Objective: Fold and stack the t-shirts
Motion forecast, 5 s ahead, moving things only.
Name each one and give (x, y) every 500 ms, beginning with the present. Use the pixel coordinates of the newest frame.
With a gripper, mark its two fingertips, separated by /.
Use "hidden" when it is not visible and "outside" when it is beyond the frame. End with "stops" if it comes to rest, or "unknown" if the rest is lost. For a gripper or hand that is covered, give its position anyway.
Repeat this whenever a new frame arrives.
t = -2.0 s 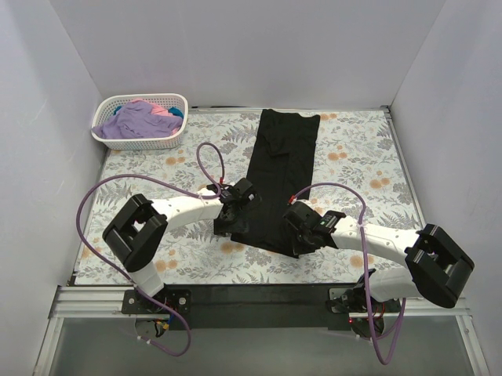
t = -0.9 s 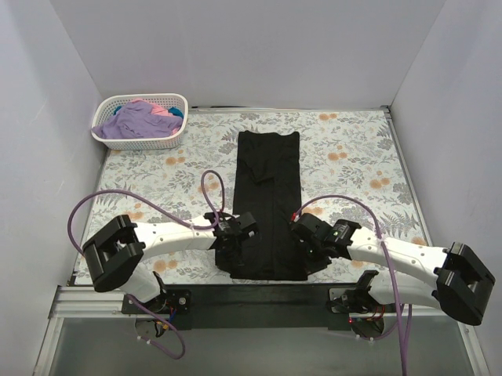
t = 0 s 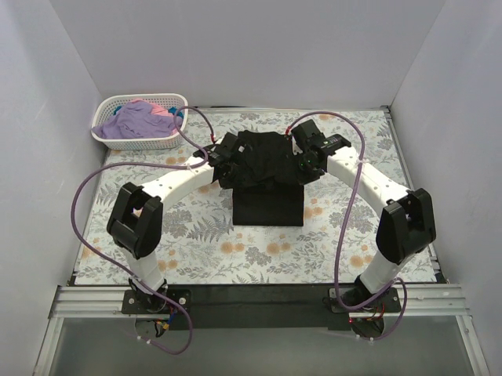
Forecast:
black t-shirt: (268, 179) (269, 176) (268, 175) (268, 175) (268, 176) (268, 176) (266, 180) (266, 180) (264, 182) (261, 186) (258, 190)
robot's left gripper: (237, 186)/(239, 186) (240, 174)/(242, 174) (235, 176)/(245, 173) (240, 176)/(248, 174) (242, 208)/(248, 207) (241, 210)/(247, 209) (240, 215)/(245, 213) (239, 216)/(245, 215) (239, 218)/(245, 217) (235, 225)/(240, 223) (235, 211)/(240, 209)
robot's right gripper: (302, 184)/(302, 184) (303, 172)/(303, 172) (300, 171)/(302, 171) (289, 179)/(293, 178) (267, 192)/(269, 192) (264, 168)/(266, 167) (264, 176)/(266, 175) (260, 195)/(262, 194) (260, 182)/(261, 182) (264, 159)/(266, 158) (274, 196)/(276, 196)

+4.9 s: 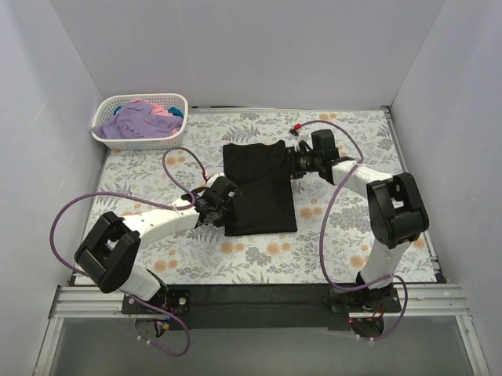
robot's left gripper: (231, 221)/(237, 219) (233, 229)/(237, 227) (225, 228)/(228, 225) (228, 182)/(231, 179) (226, 183)/(230, 178) (213, 191)/(234, 182) (215, 236)/(233, 231) (215, 237)/(233, 231) (215, 237)/(232, 232) (219, 239)/(232, 235) (224, 241)/(235, 238)
robot's right gripper: (272, 175)/(274, 175) (277, 221)/(279, 221) (283, 222)/(284, 222) (273, 171)/(274, 172) (284, 173)/(285, 175) (297, 187)/(305, 187) (291, 228)/(301, 226) (292, 233)/(302, 231) (296, 232)/(298, 231) stops

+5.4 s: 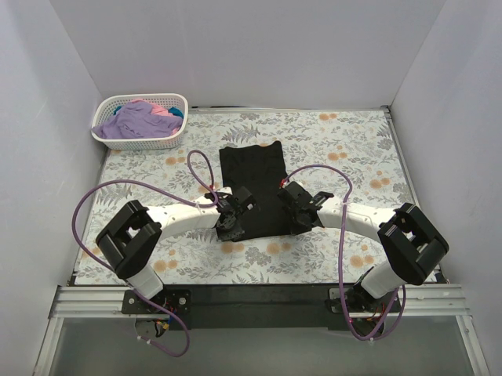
black t-shirt: (257, 192) (256, 216) (253, 238) (252, 236) (250, 221) (249, 205) (247, 201) (246, 198) stops
robot's left gripper: (231, 240)/(234, 239) (228, 252)/(230, 251) (220, 300)/(222, 300) (227, 256)/(229, 256) (218, 215)/(220, 214) (212, 195)/(214, 194) (214, 189)/(215, 188) (210, 185)/(211, 184) (200, 195)/(208, 189) (214, 192)/(218, 189) (210, 185)/(211, 184)
robot's right gripper: (296, 232)/(296, 232) (292, 248)/(292, 248) (301, 290)/(301, 290) (286, 243)/(286, 243) (276, 203)/(276, 203) (274, 176)/(274, 176) (275, 173)/(275, 173) (271, 170)/(271, 170) (269, 170)/(274, 169) (257, 166)/(261, 165) (249, 166)/(251, 167)

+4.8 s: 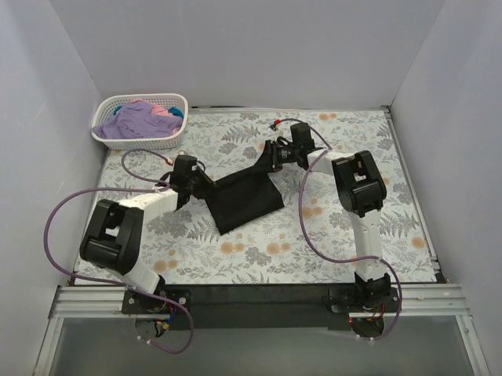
black t-shirt: (243, 198) (243, 198) (243, 198) (243, 198) (243, 198) (243, 198) (243, 198) (239, 198) (233, 197) (208, 193) (156, 186)
robot's left gripper: (216, 187)/(218, 185) (208, 183)/(210, 181) (220, 195)/(223, 192) (214, 207)/(217, 204) (206, 192)/(208, 189) (195, 184)/(201, 176) (202, 213)/(214, 204) (205, 219)/(213, 213) (213, 213)/(214, 212) (171, 201)/(172, 200) (121, 197)/(122, 197)
robot's right gripper: (250, 170)/(253, 171) (254, 162)/(257, 164) (261, 180)/(263, 182) (268, 190)/(270, 192) (259, 167)/(261, 169) (267, 170)/(273, 171) (301, 198)/(319, 195) (312, 210)/(335, 205) (311, 219)/(333, 214) (310, 219)/(331, 213) (304, 223)/(324, 214)

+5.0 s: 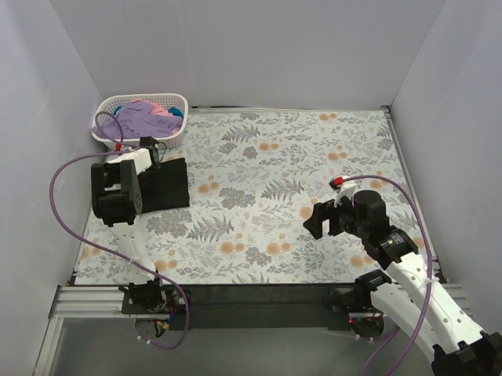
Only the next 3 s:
black t-shirt: (156, 186) (139, 182) (130, 180) stops
robot's left gripper: (123, 198)/(125, 197) (105, 185)/(107, 185) (95, 184)/(97, 184) (94, 188)/(101, 185) (132, 159)/(150, 145) (126, 189)/(149, 175) (129, 201)/(151, 185)
robot's right gripper: (304, 223)/(324, 214) (303, 224)/(323, 215) (304, 224)/(324, 214) (304, 224)/(324, 214) (315, 209)/(340, 202) (348, 202)/(377, 204) (354, 203)/(383, 207)

